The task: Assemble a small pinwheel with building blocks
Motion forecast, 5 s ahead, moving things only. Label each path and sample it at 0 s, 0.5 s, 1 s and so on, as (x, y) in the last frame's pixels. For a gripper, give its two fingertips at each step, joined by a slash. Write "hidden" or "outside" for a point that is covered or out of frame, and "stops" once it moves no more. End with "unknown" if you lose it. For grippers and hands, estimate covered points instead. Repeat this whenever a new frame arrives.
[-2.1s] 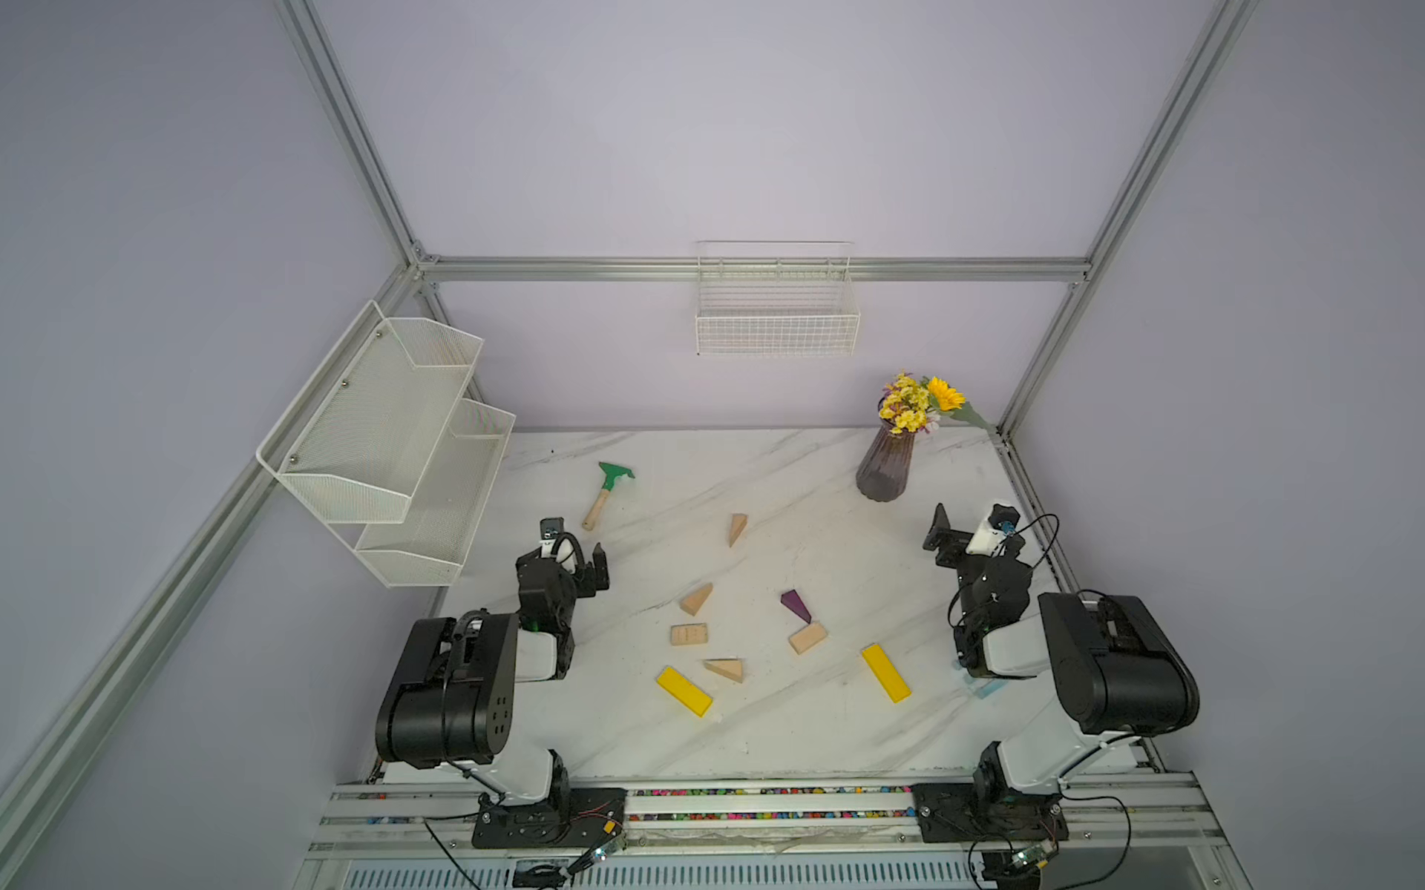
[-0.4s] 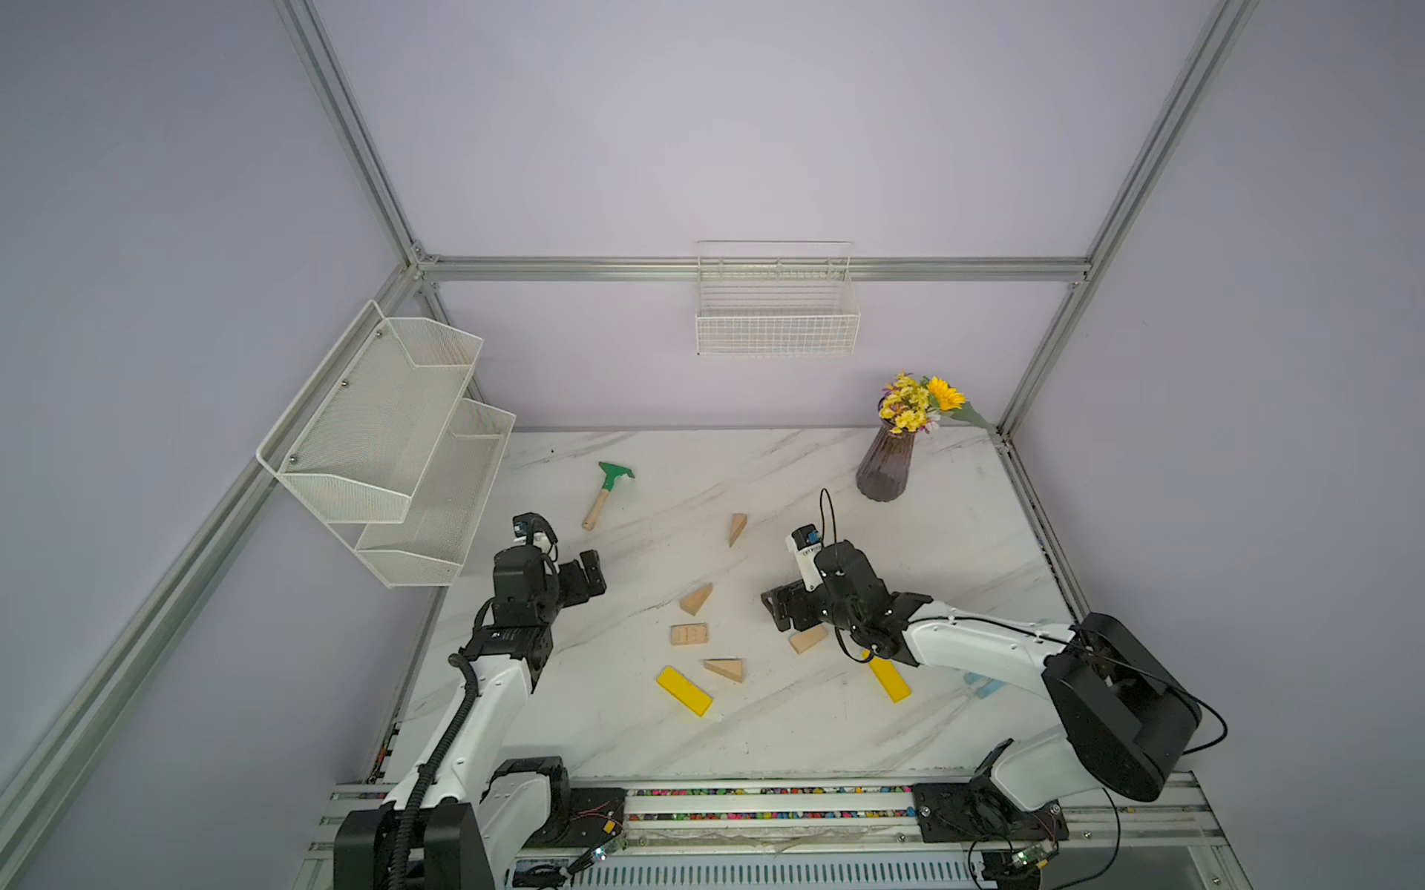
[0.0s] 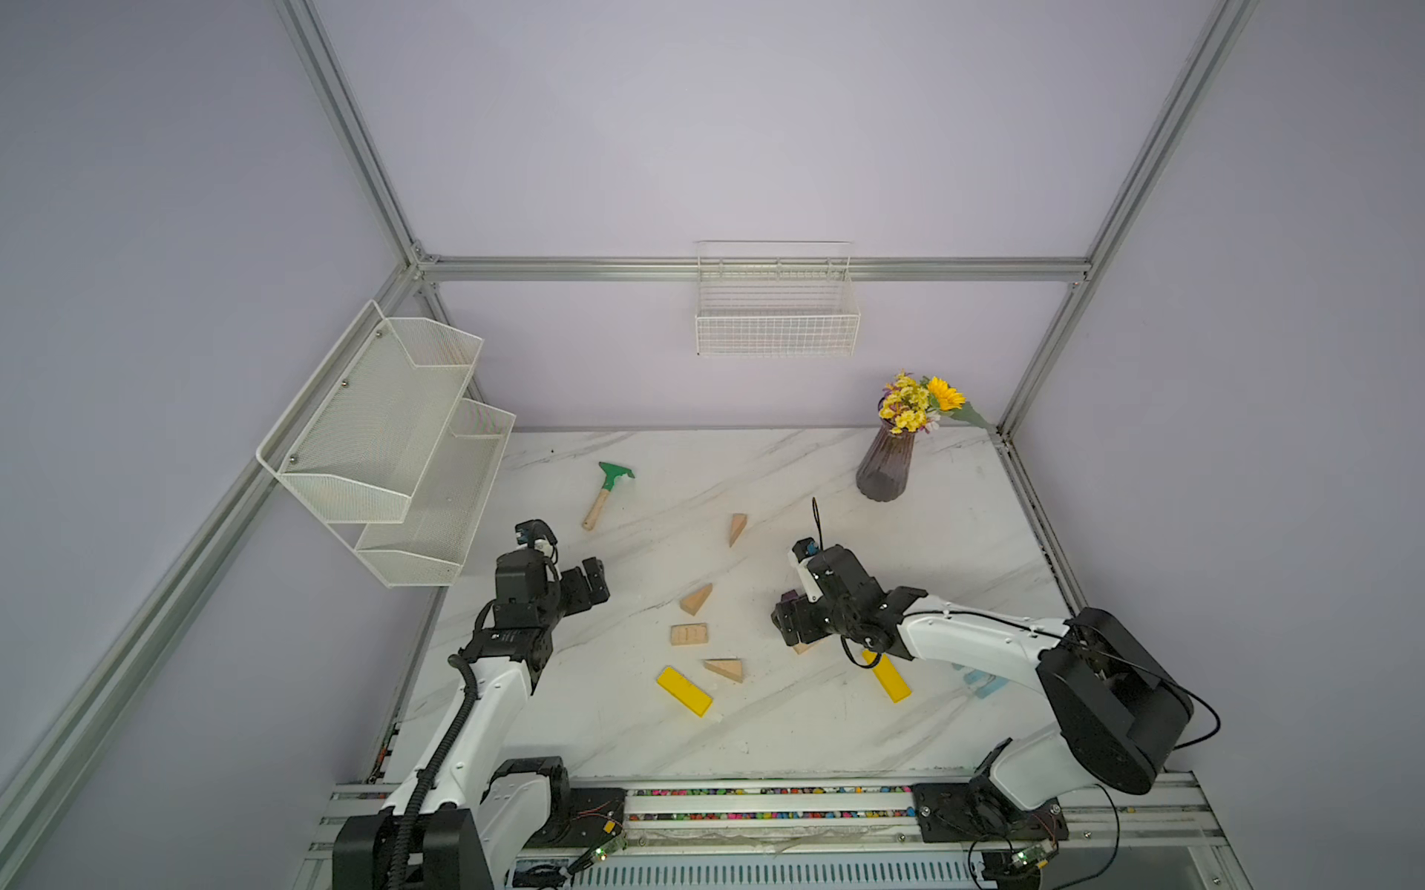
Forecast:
wooden rectangular block: (808, 636) hidden hidden hidden hidden hidden hidden (759, 563) stops
purple wedge block: (795, 605) (795, 605) (795, 605) (795, 605) hidden (827, 592) (838, 586) stops
robot's right gripper: (774, 618)/(813, 604) (784, 637)/(814, 627) (779, 643)/(813, 632) (781, 649)/(809, 639) (753, 625)/(782, 617) (786, 566)/(814, 565) (744, 563)/(774, 559) (713, 586)/(753, 575) (656, 644)/(697, 628) (668, 638)/(710, 624) (675, 638)/(708, 627)

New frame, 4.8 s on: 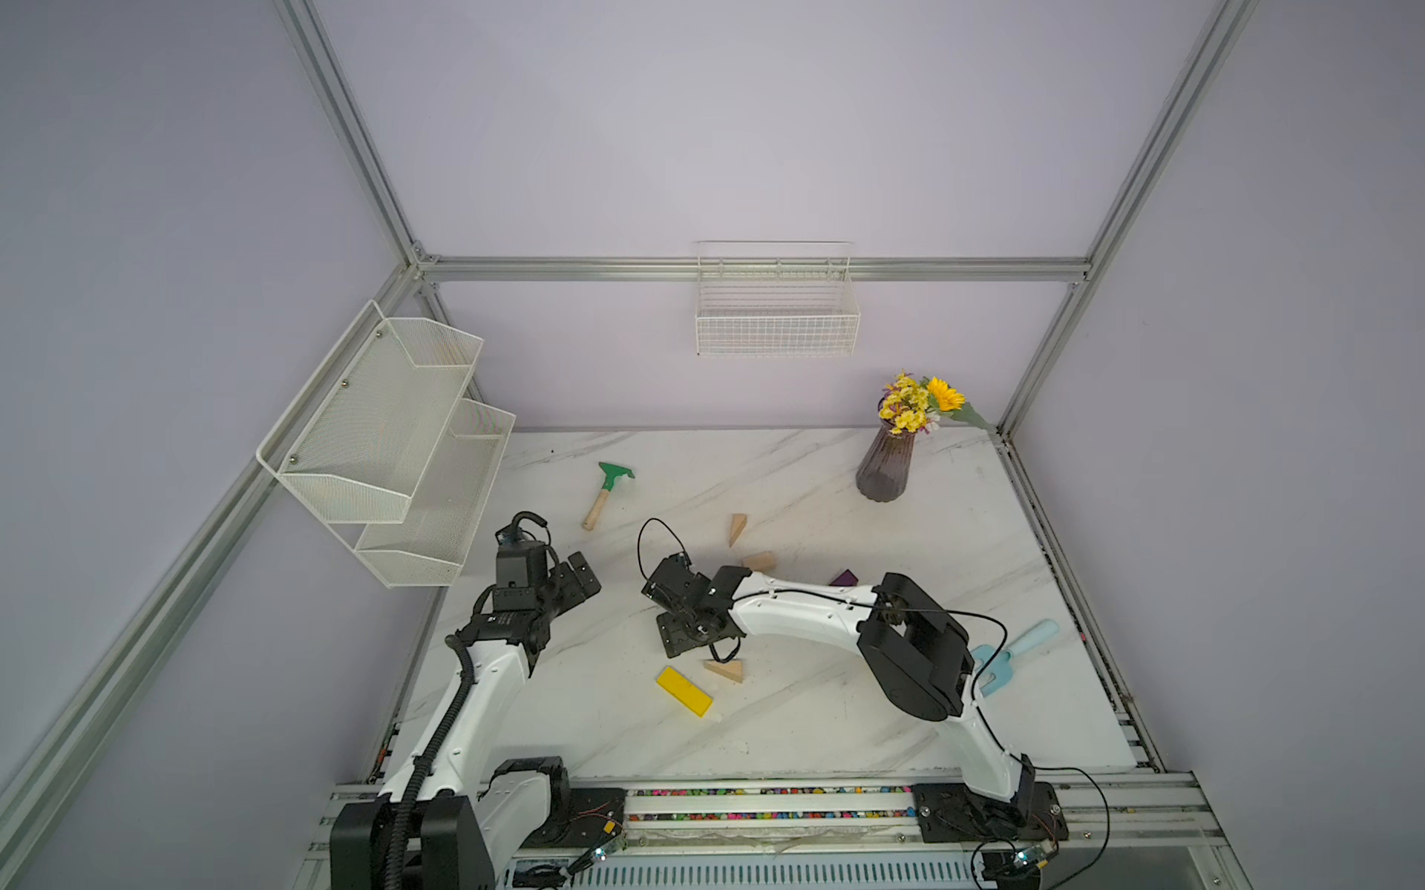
robot's left gripper: (535, 596)/(586, 567) (538, 598)/(588, 570) (538, 597)/(588, 569) (538, 596)/(589, 568) (540, 595)/(590, 568) (562, 586)/(614, 568) (665, 552)/(698, 565) (696, 586)/(716, 602) (700, 590)/(706, 596) (728, 582)/(732, 589) (732, 584)/(737, 593)
robot's right gripper: (670, 639)/(709, 626) (713, 626)/(744, 619) (745, 582)/(776, 579) (745, 568)/(776, 565) (741, 565)/(778, 562) (741, 551)/(787, 547) (792, 524)/(836, 526) (798, 535)/(842, 538) stops

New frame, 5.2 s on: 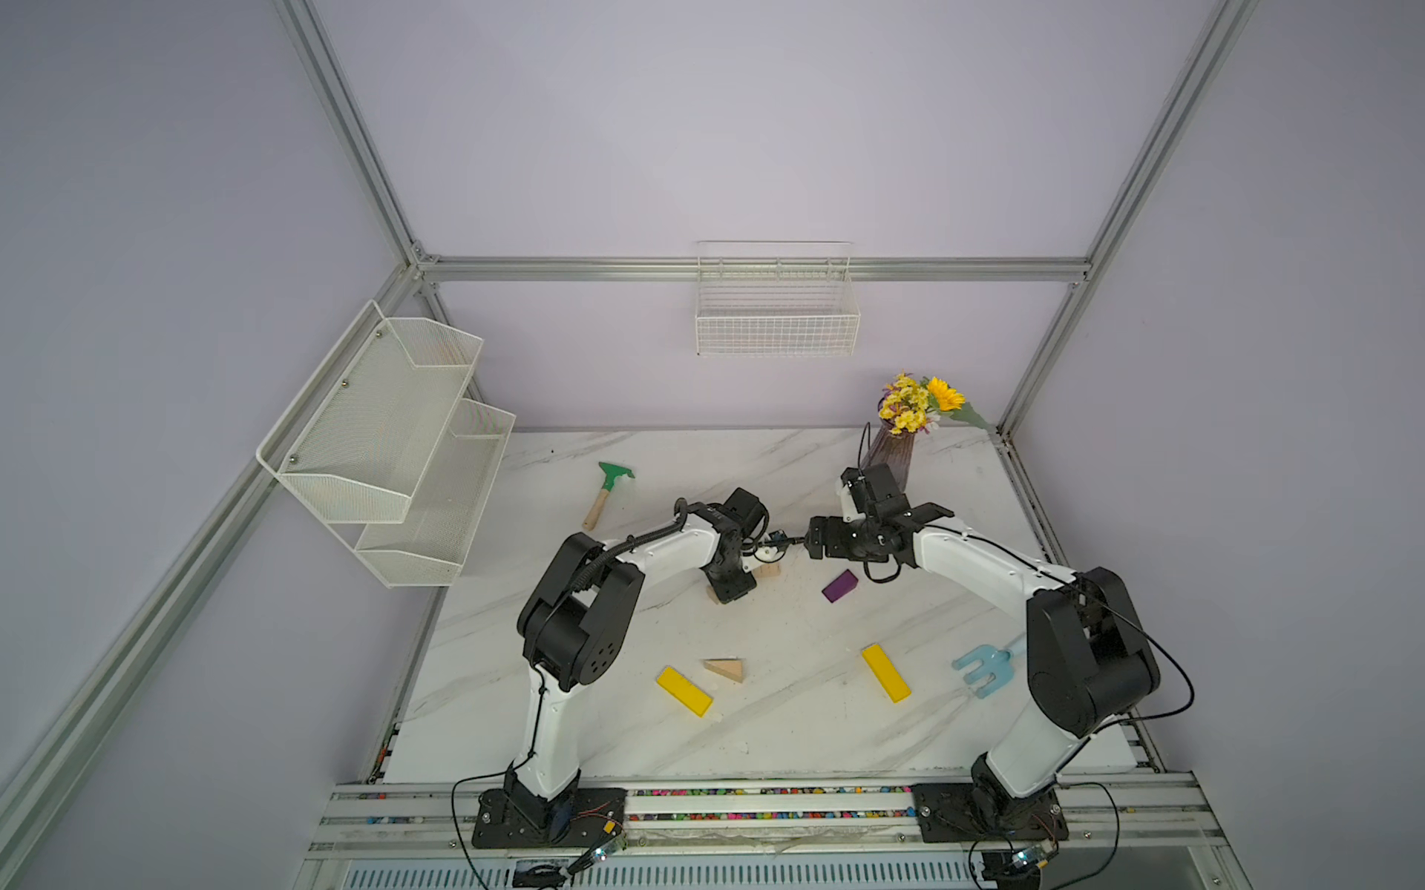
robot's left gripper: (730, 578)/(740, 597) (712, 560)/(736, 589) (629, 537)/(676, 541) (620, 560)/(669, 555) (628, 564)/(676, 558) (629, 572)/(679, 565) stops
robot's right gripper: (806, 541)/(849, 545) (810, 512)/(855, 515) (745, 494)/(784, 491) (724, 520)/(753, 517) (724, 528)/(734, 526) (714, 528)/(723, 524) (708, 531)/(715, 525) (711, 537)/(718, 531) (714, 535)/(724, 527) (717, 532)/(731, 523) (721, 533)/(737, 522)

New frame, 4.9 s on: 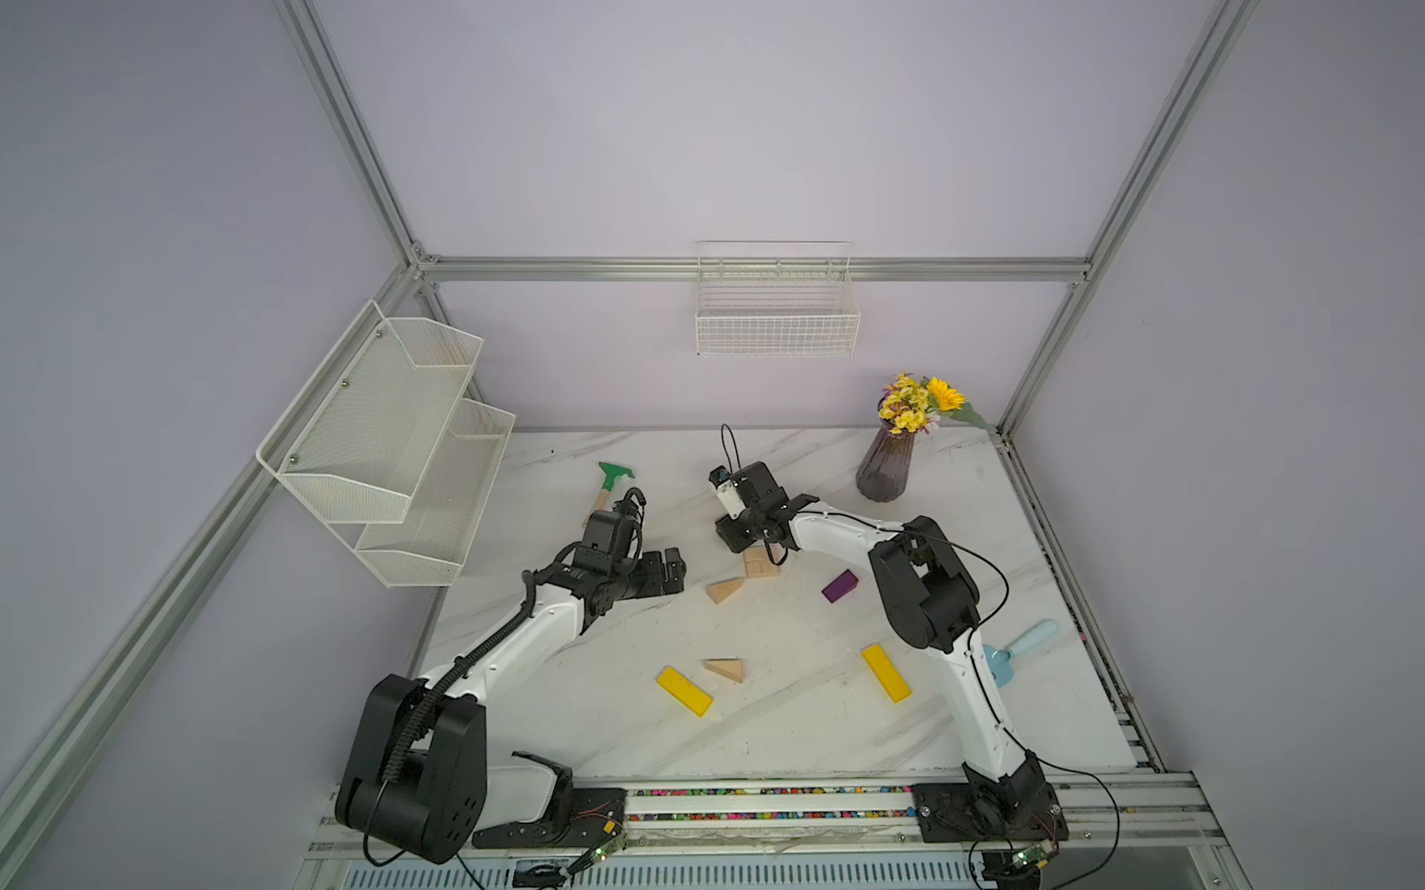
robot's left gripper: (634, 575)/(685, 568) (635, 576)/(685, 568) (635, 578)/(685, 571) (639, 568)/(689, 561) (693, 536)/(743, 546) (800, 557)/(840, 587) (822, 570)/(854, 597) (833, 579)/(847, 590) (821, 559)/(843, 565) (836, 565)/(868, 584) (840, 565)/(860, 578)
robot's right gripper: (719, 533)/(736, 521) (722, 533)/(736, 523) (723, 533)/(737, 523) (720, 531)/(743, 516) (779, 466)/(812, 459) (871, 522)/(900, 534) (887, 538)/(911, 555) (878, 547)/(899, 563) (862, 542)/(880, 558) stops

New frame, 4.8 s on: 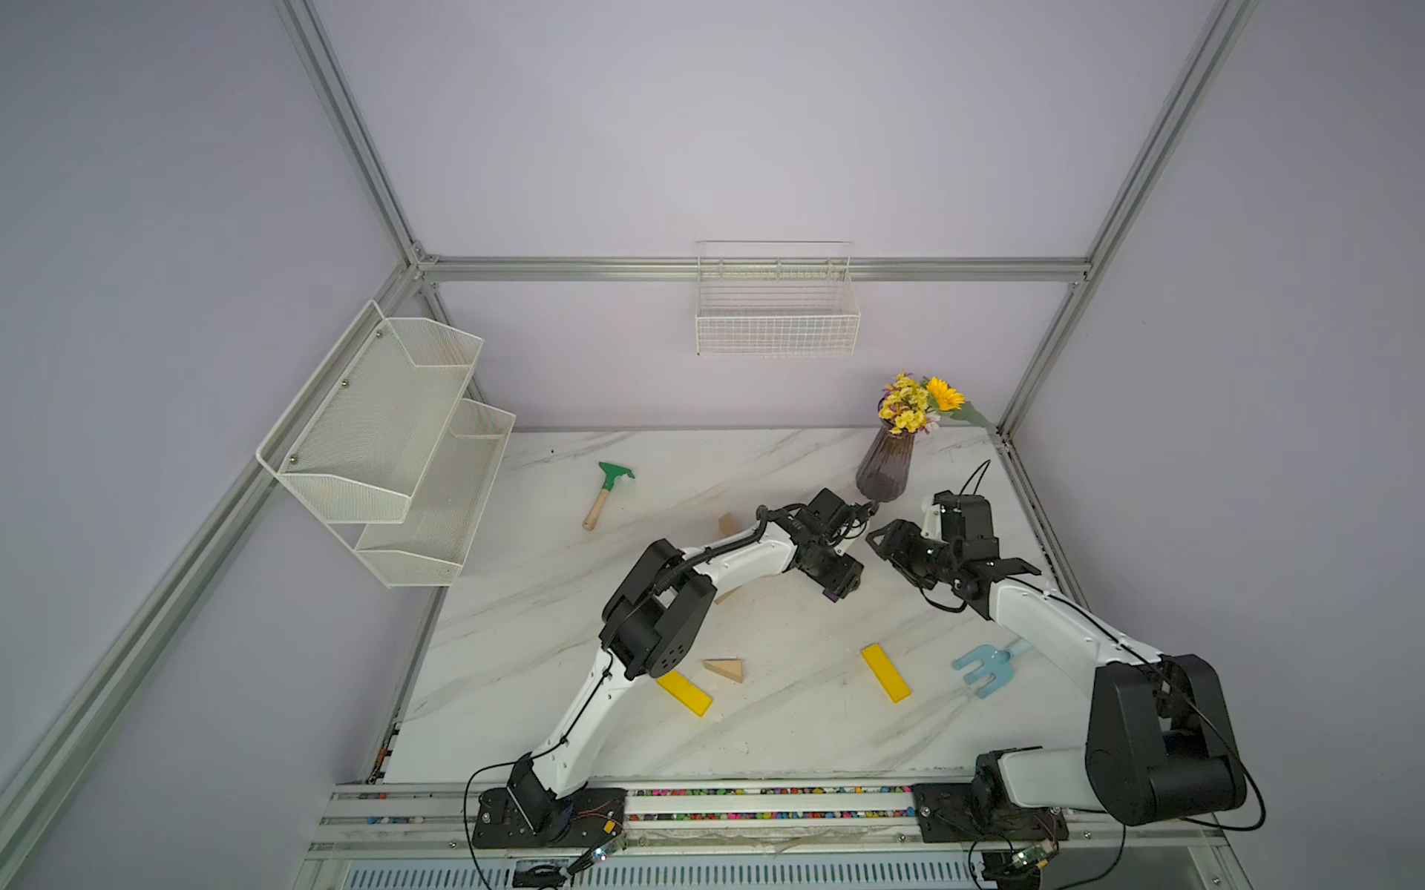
purple wedge block: hidden (842, 590) (837, 596) hidden hidden hidden (839, 556) (846, 552) (850, 550) (830, 541) (812, 540)
robot's left gripper: (833, 569)/(859, 586) (843, 570)/(857, 581) (819, 575)/(835, 583) (818, 559)/(847, 582) (821, 588)/(841, 610) (825, 592)/(836, 602) (832, 565)/(844, 569) (849, 563)/(860, 565) (838, 564)/(864, 568) (774, 550)/(815, 558) (710, 561)/(756, 569)
robot's right gripper: (868, 537)/(888, 554) (869, 538)/(889, 555) (871, 545)/(893, 560) (870, 552)/(895, 564) (871, 553)/(894, 567) (869, 563)/(891, 579) (860, 548)/(877, 565) (847, 543)/(859, 556) (845, 543)/(850, 547) (830, 528)/(836, 530) (796, 526)/(804, 527)

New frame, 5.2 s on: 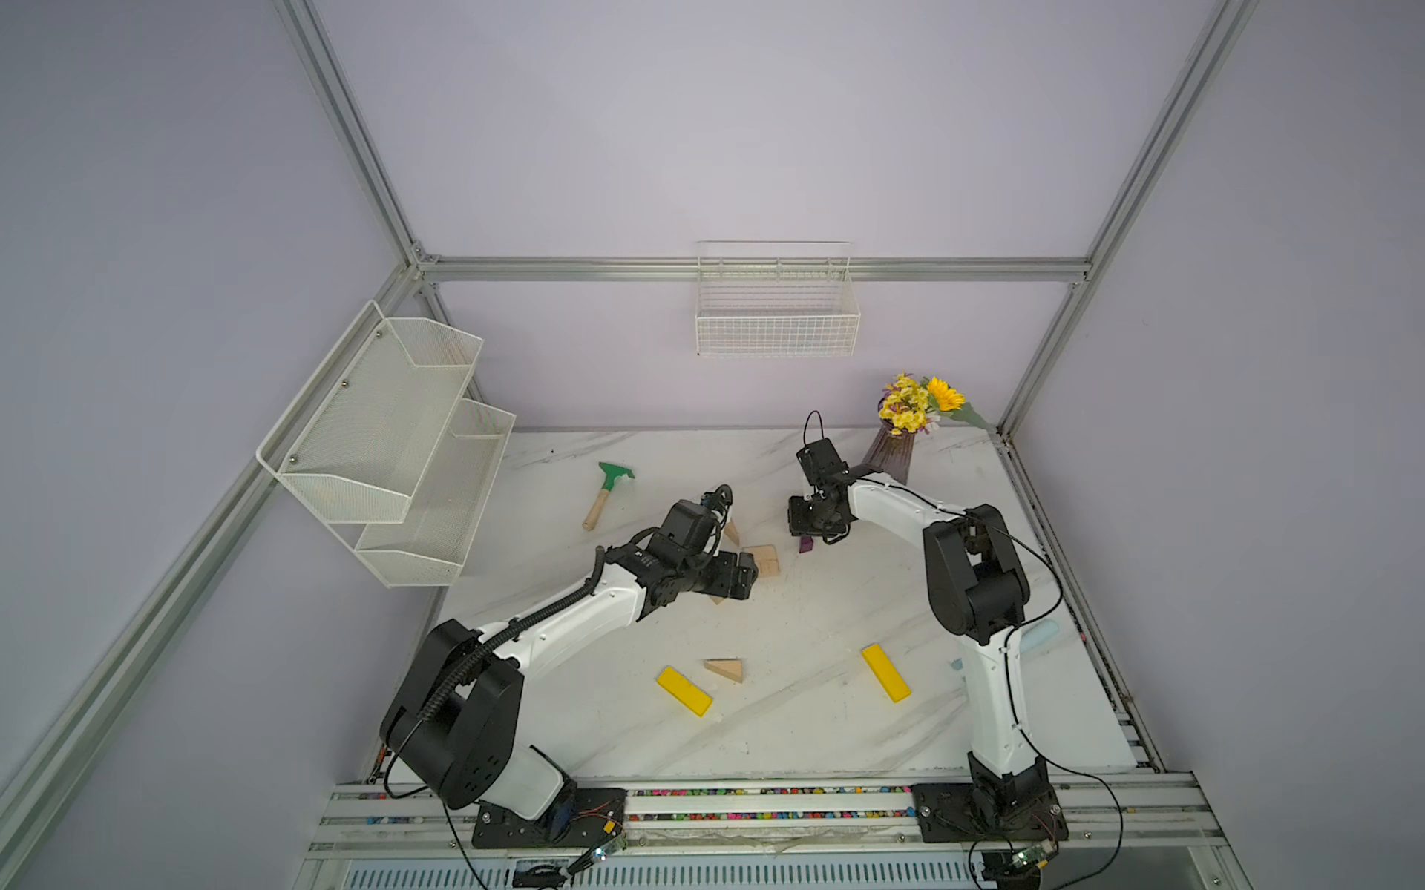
robot's left gripper: (710, 566)/(756, 574) (715, 563)/(761, 572) (716, 564)/(763, 572) (717, 560)/(764, 570) (761, 528)/(798, 544) (800, 526)/(829, 544) (807, 523)/(828, 536) (806, 522)/(813, 525) (783, 521)/(789, 524) stops
robot's right gripper: (791, 528)/(809, 529) (796, 539)/(824, 540) (808, 544)/(836, 544) (822, 530)/(851, 531) (842, 523)/(872, 530) (869, 531)/(898, 542) stops

